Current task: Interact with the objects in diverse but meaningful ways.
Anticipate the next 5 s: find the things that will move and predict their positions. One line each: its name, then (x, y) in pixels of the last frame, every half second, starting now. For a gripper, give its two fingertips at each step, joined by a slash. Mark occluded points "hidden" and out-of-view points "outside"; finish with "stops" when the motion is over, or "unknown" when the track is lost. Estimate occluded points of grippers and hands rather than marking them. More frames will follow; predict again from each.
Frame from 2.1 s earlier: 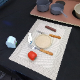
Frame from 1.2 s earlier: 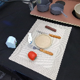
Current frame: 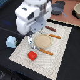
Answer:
red toy tomato: (32, 56) (32, 56) (32, 56) (32, 56) (32, 56) (32, 56) (32, 58) (34, 59) hidden hidden hidden
gripper: (31, 35)/(41, 28) (27, 43)/(37, 36) (25, 50)/(36, 43) (25, 56)/(36, 48) (27, 58)/(37, 50) (26, 60)/(36, 52) (27, 59)/(33, 55) (34, 58)/(40, 53) (44, 48)/(49, 43) (45, 44)/(50, 39) (46, 39)/(51, 35)

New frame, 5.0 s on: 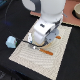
gripper: (46, 39)/(51, 35) (45, 39)/(49, 34) (43, 40)/(47, 36) (44, 40)/(50, 33) (49, 32)/(56, 24) (53, 26)/(59, 19) (51, 25)/(57, 18) (50, 28)/(55, 22) (49, 29)/(54, 23) (49, 30)/(53, 24) (51, 28)/(52, 26)

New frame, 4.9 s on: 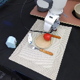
brown toy sausage: (51, 28) (55, 27) (57, 24) (51, 29) (43, 37) (35, 47) (32, 54) (31, 58) stops
gripper: (51, 28)/(52, 26) (54, 27)/(55, 25) (56, 23)/(57, 22) (49, 26)/(51, 25) (40, 36)/(42, 34) (33, 46)/(36, 44) (30, 53)/(33, 52) (29, 56)/(31, 55) (26, 57)/(35, 53) (24, 51)/(35, 45) (23, 43)/(34, 37)

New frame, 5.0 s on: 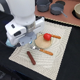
white and blue toy fish: (30, 38) (30, 38) (30, 38) (30, 38) (30, 38) (30, 38) (29, 38) (29, 35) (28, 29) (38, 16) (44, 16)
gripper: (23, 43)/(34, 37) (24, 37)/(34, 32) (25, 37)/(35, 32) (24, 39)/(33, 33) (24, 39)/(32, 34) (23, 39)/(32, 34) (26, 37)/(30, 35) (24, 33)/(26, 32) (27, 25)/(30, 24) (36, 13)/(39, 12) (42, 13)/(45, 12)

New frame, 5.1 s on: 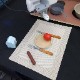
white and blue toy fish: (45, 16) (45, 18) (44, 23) (43, 25) stops
gripper: (43, 14)/(45, 13) (43, 16)/(45, 15) (41, 21)/(43, 20) (40, 24)/(43, 22) (42, 18)/(50, 14) (45, 8)/(54, 3) (47, 5)/(55, 1) (49, 5)/(57, 1) (52, 7)/(59, 2) (51, 9)/(59, 4) (51, 9)/(58, 5)

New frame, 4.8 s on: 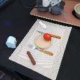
shallow gray pan: (57, 9) (57, 9) (57, 9) (58, 9) (58, 10) (63, 8) (65, 8) (60, 10) (52, 12) (45, 15) (38, 22)
gripper: (51, 9)/(58, 4) (50, 11)/(57, 7) (49, 13)/(56, 8) (51, 12)/(54, 10) (52, 11)/(53, 11) (57, 8)/(57, 8) (59, 6)/(59, 6) (52, 8)/(53, 8) (45, 9)/(45, 9) (38, 13)/(38, 13) (31, 19)/(31, 19)

